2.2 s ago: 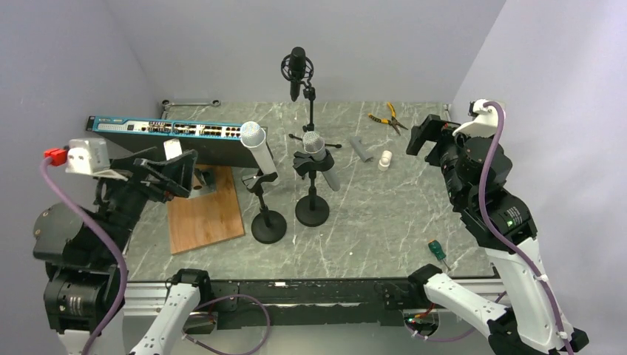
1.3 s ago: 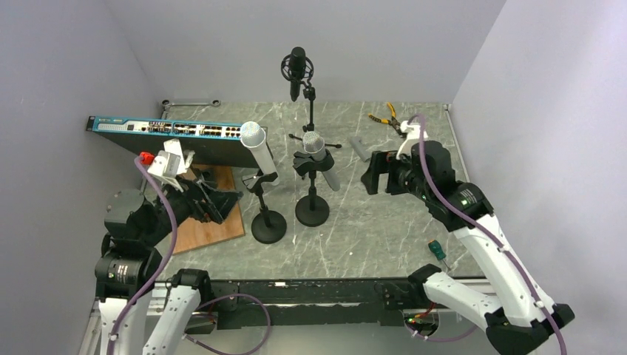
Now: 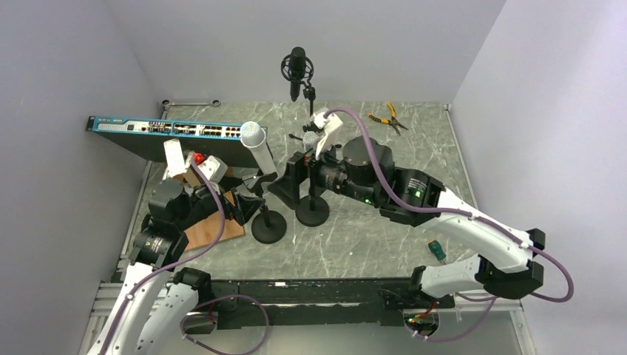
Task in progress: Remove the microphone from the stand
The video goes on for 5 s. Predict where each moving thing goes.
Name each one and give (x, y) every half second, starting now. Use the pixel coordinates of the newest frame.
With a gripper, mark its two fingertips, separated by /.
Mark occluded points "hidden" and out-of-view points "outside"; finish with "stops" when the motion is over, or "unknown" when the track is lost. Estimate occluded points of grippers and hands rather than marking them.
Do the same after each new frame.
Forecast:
white handheld microphone: (260, 151) (260, 151) hidden hidden hidden hidden hidden hidden (328, 115) (386, 115) (418, 139)
robot's left gripper: (243, 180)/(264, 199) (234, 178)/(257, 198) (232, 177)/(256, 197) (234, 165)/(258, 187) (237, 167)/(260, 189) (245, 163)/(265, 186) (252, 172)/(259, 180) (252, 173)/(258, 180) (252, 172)/(259, 180) (245, 167)/(263, 184) (238, 163)/(261, 183)
robot's right gripper: (269, 184)/(295, 164) (244, 166)/(280, 147) (240, 162)/(270, 146) (249, 152)/(265, 144) (248, 151)/(260, 144) (248, 151)/(260, 144) (247, 151)/(260, 144) (243, 144)/(256, 137) (282, 114)/(297, 106) (371, 109)/(387, 108) (412, 125)/(424, 128)

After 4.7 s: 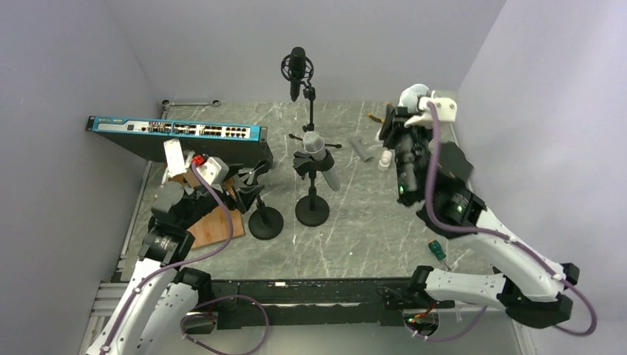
white handheld microphone: (405, 114) (426, 154) (422, 153) stops
robot's left gripper: (244, 166)/(263, 184) (235, 163)/(259, 181) (234, 162)/(257, 181) (234, 163)/(257, 182) (234, 163)/(257, 182) (234, 163)/(257, 182) (234, 163)/(257, 182) (236, 163)/(260, 183) (235, 163)/(259, 186) (233, 128)/(256, 163) (265, 132)/(281, 162)
robot's right gripper: (391, 104)/(406, 105) (423, 142)/(434, 145) (419, 149)/(428, 152) (413, 152)/(421, 154) (410, 149)/(422, 152) (405, 146)/(426, 151) (408, 142)/(433, 148) (392, 143)/(420, 147) (368, 143)/(398, 144) (362, 140)/(391, 137) (315, 155)/(340, 141)

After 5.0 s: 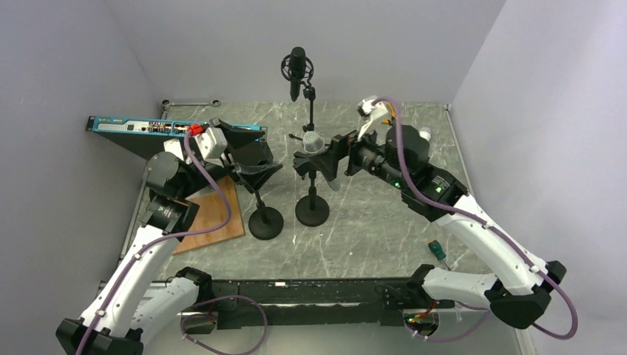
grey handheld microphone: (321, 161) hidden hidden hidden hidden (329, 160) (330, 158) (329, 128) (348, 93) hidden hidden
robot's left gripper: (265, 133)/(281, 164) (268, 138)/(285, 169) (265, 140)/(284, 170) (280, 145)/(296, 175) (300, 137)/(311, 167) (311, 151)/(317, 176) (313, 158)/(315, 164) (311, 154)/(315, 166) (310, 153)/(315, 168) (303, 148)/(314, 172) (290, 144)/(305, 174)
robot's right gripper: (311, 156)/(337, 142) (293, 156)/(326, 141) (305, 147)/(325, 139) (309, 144)/(327, 137) (316, 145)/(333, 138) (315, 146)/(332, 138) (316, 146)/(333, 138) (312, 116)/(331, 107) (346, 81)/(369, 75) (398, 128)/(416, 128) (436, 154)/(450, 160)

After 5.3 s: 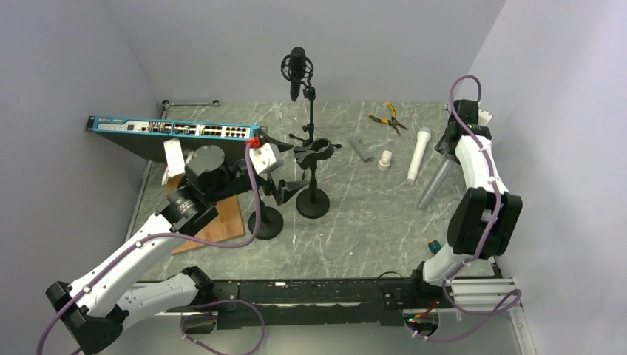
grey handheld microphone: (440, 177) (430, 173) stops
robot's left gripper: (293, 147)/(309, 180) (291, 153)/(309, 185) (286, 149)/(306, 180) (258, 141)/(285, 168) (226, 134)/(261, 153) (217, 132)/(253, 147) (213, 131)/(250, 145) (211, 130)/(247, 142) (221, 131)/(255, 145) (229, 133)/(262, 148) (229, 133)/(262, 149)
robot's right gripper: (445, 154)/(458, 162) (441, 150)/(452, 158) (432, 158)/(445, 165) (428, 150)/(450, 162) (403, 110)/(429, 121) (323, 68)/(352, 69) (289, 60)/(316, 58) (289, 63)/(311, 61) (299, 80)/(329, 78) (310, 140)/(339, 136) (304, 147)/(334, 141)

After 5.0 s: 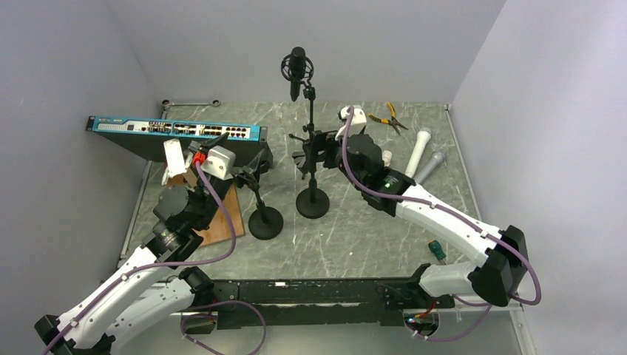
robot's left gripper: (229, 133)/(262, 149) (229, 133)/(262, 149) (218, 133)/(253, 148) (190, 134)/(228, 142) (174, 136)/(213, 139) (176, 136)/(213, 139) (180, 136)/(216, 139) (180, 136)/(217, 139) (183, 135)/(220, 139) stops
robot's right gripper: (304, 147)/(333, 141) (305, 159)/(334, 154) (305, 151)/(335, 145) (263, 155)/(294, 139) (245, 169)/(275, 151) (242, 177)/(273, 166) (244, 183)/(274, 174) (245, 186)/(273, 180) (259, 215)/(286, 205) (257, 197)/(286, 181) (284, 137)/(318, 124)

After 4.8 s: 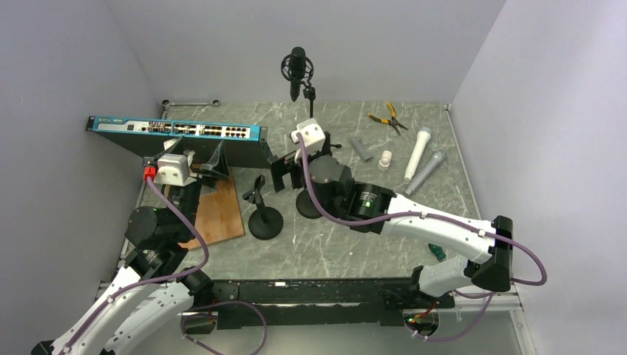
black studio microphone on tripod: (305, 100) (305, 100) (305, 100) (305, 99) (302, 92) (304, 90) (319, 97) (322, 108) stops
robot's left gripper: (186, 136)/(222, 140) (192, 135)/(228, 140) (209, 135)/(243, 142) (211, 135)/(245, 142) (218, 135)/(251, 143) (225, 136)/(257, 144) stops
robot's right gripper: (271, 162)/(304, 146) (299, 97)/(333, 89) (291, 67)/(323, 60) (289, 67)/(312, 61) (291, 58)/(303, 54) (296, 60)/(309, 56) (313, 67)/(326, 63) (312, 74)/(325, 71) (316, 69)/(329, 68) (295, 76)/(322, 71) (301, 73)/(328, 69)

